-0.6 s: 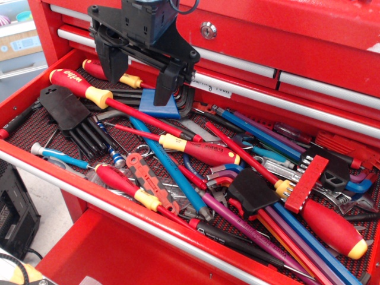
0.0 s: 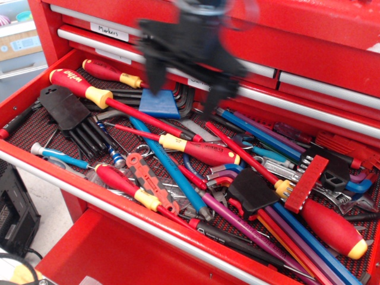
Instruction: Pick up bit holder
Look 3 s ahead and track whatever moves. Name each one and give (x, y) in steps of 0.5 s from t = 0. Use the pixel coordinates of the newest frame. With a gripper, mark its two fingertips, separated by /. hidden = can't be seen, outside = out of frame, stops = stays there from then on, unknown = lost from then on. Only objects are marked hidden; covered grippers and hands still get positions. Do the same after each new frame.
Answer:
red bit holder: (305, 183) (305, 183) (305, 183) (305, 183) (305, 183) (317, 141) (330, 99)
black robot gripper: (155, 95)/(207, 119) (243, 125)/(293, 150) (290, 149)/(337, 173) (277, 164)/(318, 185) (278, 176)/(318, 195) (291, 141)/(328, 159) (304, 105)/(339, 123)

